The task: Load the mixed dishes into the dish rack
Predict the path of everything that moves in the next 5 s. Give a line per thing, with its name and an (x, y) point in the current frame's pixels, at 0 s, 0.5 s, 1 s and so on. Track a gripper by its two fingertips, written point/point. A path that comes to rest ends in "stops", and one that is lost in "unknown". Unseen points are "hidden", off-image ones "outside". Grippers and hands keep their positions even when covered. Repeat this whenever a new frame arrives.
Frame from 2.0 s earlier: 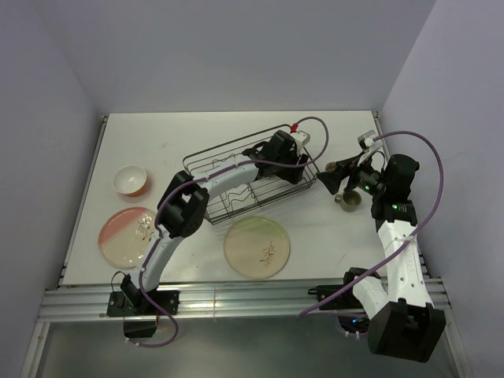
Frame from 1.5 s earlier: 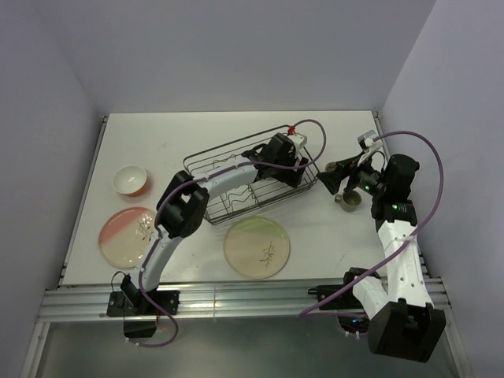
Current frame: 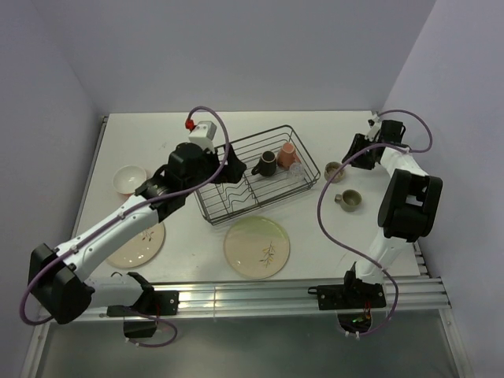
speckled beige cup: (334, 172) (335, 165) (337, 159) (326, 146) (307, 151) (288, 163) (275, 169) (274, 169) (268, 147) (267, 160) (270, 181)
robot's left gripper: (219, 163)/(245, 165) (218, 171)/(241, 170) (236, 159)/(252, 156) (263, 147)/(271, 136) (272, 145)/(276, 133) (275, 161)/(271, 151) (278, 173)/(275, 164) (277, 173)/(275, 166) (268, 156)/(270, 149) (262, 166)/(278, 168) (262, 174)/(279, 178)
robot's right gripper: (343, 162)/(352, 165) (341, 172)/(348, 174) (342, 169)/(342, 169) (347, 122)/(347, 122) (319, 138)/(319, 138) (297, 154)/(298, 153) (281, 160)/(281, 159) (280, 159)/(281, 158) (278, 171)/(296, 150) (308, 160)/(328, 142) (313, 171)/(332, 157)

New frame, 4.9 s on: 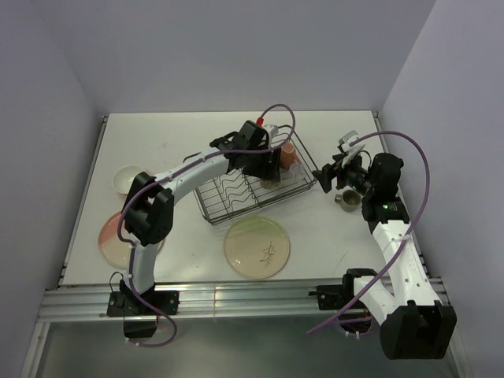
olive-grey mug: (350, 200) (350, 200) (350, 200) (350, 200) (350, 200) (350, 200) (350, 200) (350, 200) (350, 198) (348, 178) (336, 153)
robot's left gripper: (262, 176)/(279, 179) (265, 182)/(282, 186) (268, 178)/(285, 181) (269, 178)/(286, 181) (267, 180)/(287, 183) (266, 177)/(286, 181) (239, 168)/(266, 172) (206, 162)/(230, 160) (221, 164)/(241, 163) (260, 162)/(273, 160) (284, 157)/(289, 152)
robot's right gripper: (313, 171)/(332, 157) (318, 169)/(337, 157) (318, 169)/(338, 158) (318, 170)/(338, 159) (318, 170)/(338, 159) (318, 172)/(338, 161) (333, 180)/(349, 179) (353, 196)/(364, 198) (358, 201)/(359, 201) (358, 175)/(359, 175) (347, 140)/(348, 139)

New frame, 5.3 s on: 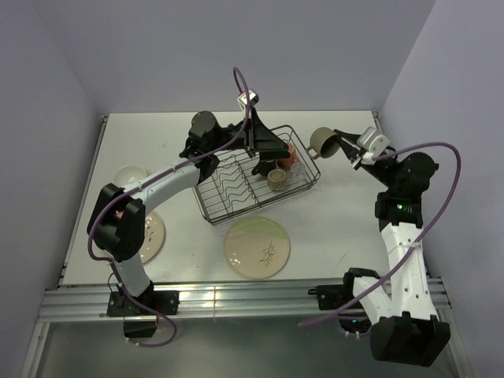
olive-grey mug: (324, 143) (310, 158) (291, 170) (282, 169) (281, 161) (279, 154) (270, 170) (262, 184) (266, 182) (267, 189) (267, 192)
robot's left gripper: (289, 155)/(288, 147) (290, 161)/(284, 154) (294, 168)/(285, 161) (293, 168)/(285, 162) (292, 168)/(286, 162) (281, 156)/(280, 152) (263, 170)/(277, 173) (256, 179)/(272, 184) (261, 177)/(276, 183) (262, 184)/(277, 189) (261, 186)/(276, 192)
robot's right gripper: (332, 131)/(333, 130) (318, 147)/(320, 146) (299, 157)/(300, 155) (291, 157)/(292, 155) (291, 157)/(295, 152) (295, 167)/(311, 146) (316, 166)/(333, 150) (317, 169)/(335, 155) stops

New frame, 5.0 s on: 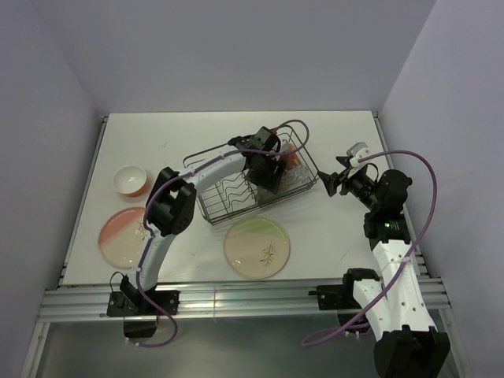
robot's left gripper: (261, 186)/(276, 192) (258, 184)/(277, 191) (256, 172)/(277, 179) (214, 163)/(241, 166) (186, 197)/(207, 193) (199, 215)/(218, 213) (205, 229)/(222, 226) (204, 230)/(219, 223) (206, 233)/(218, 224) (209, 241)/(219, 229) (212, 252)/(221, 235)
robot's right gripper: (318, 171)/(336, 157) (318, 171)/(336, 157) (315, 177)/(331, 161) (298, 200)/(307, 185) (280, 235)/(285, 222) (276, 249)/(277, 233) (277, 282)/(268, 269) (277, 281)/(270, 273) (271, 277)/(269, 273) (264, 270)/(263, 269) (260, 274)/(260, 273)

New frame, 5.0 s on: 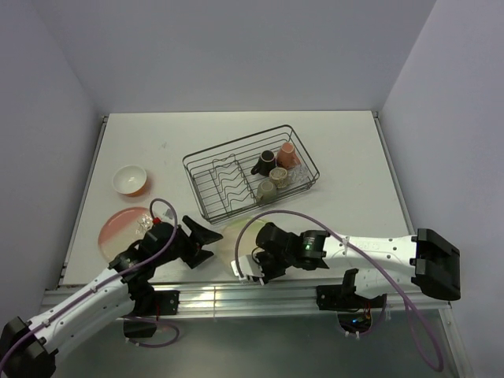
green and cream plate: (250, 244) (247, 244) (242, 246) (240, 246) (241, 240) (244, 230) (232, 191) (219, 135) (213, 130) (219, 137) (223, 146)
robot's left gripper: (212, 252)/(221, 236) (214, 259)/(225, 242) (223, 250)/(227, 242) (218, 248)/(220, 245) (219, 241)/(222, 240) (226, 219)/(230, 219) (223, 154)/(227, 154) (210, 118)/(213, 121) (207, 117)/(209, 121) (215, 126)/(216, 130) (219, 131)/(220, 135)
robot's right gripper: (259, 274)/(259, 273) (255, 271)/(255, 270) (245, 271)/(245, 271) (241, 282)/(238, 266) (249, 248)/(245, 227) (267, 224)/(267, 202) (288, 198)/(295, 180) (298, 198)/(307, 183) (298, 196)/(308, 182) (298, 193)/(307, 181) (297, 192)/(307, 179)

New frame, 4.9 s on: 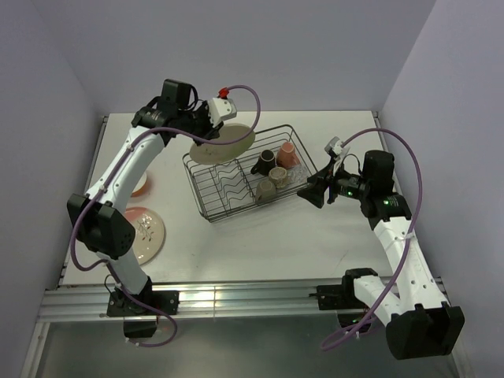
robot's left gripper: (218, 131)/(220, 135) (221, 136)/(223, 139) (221, 141)/(224, 147) (217, 124)/(227, 140) (182, 109)/(206, 124) (153, 184)/(175, 174) (151, 224)/(162, 216) (156, 223)/(160, 221) (159, 221)/(160, 220) (162, 213)/(162, 212) (157, 211)/(158, 210)
robot's right gripper: (297, 192)/(307, 179) (297, 193)/(307, 181) (297, 194)/(307, 183) (297, 194)/(307, 183) (297, 197)/(307, 185) (279, 220)/(284, 205) (270, 224)/(274, 210) (265, 230)/(268, 216) (245, 241)/(245, 227) (193, 232)/(201, 224) (163, 236)/(176, 230)

